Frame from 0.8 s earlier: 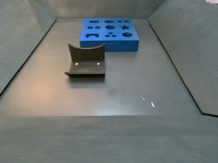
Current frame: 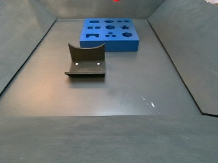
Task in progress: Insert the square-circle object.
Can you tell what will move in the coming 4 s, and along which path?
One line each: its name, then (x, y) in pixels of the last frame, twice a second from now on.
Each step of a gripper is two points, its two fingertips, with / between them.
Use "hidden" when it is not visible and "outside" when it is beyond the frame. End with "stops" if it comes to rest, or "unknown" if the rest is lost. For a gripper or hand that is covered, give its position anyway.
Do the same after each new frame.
red two-pronged square-circle peg: (116, 0) (119, 1) (121, 2) (124, 8) (125, 11) (126, 9) (124, 9) (127, 14) (125, 19)
robot gripper: outside outside outside outside (127, 9)/(126, 7) (127, 8)/(126, 6) (125, 7)/(124, 6) (128, 11)/(128, 10) (126, 17)/(125, 15)

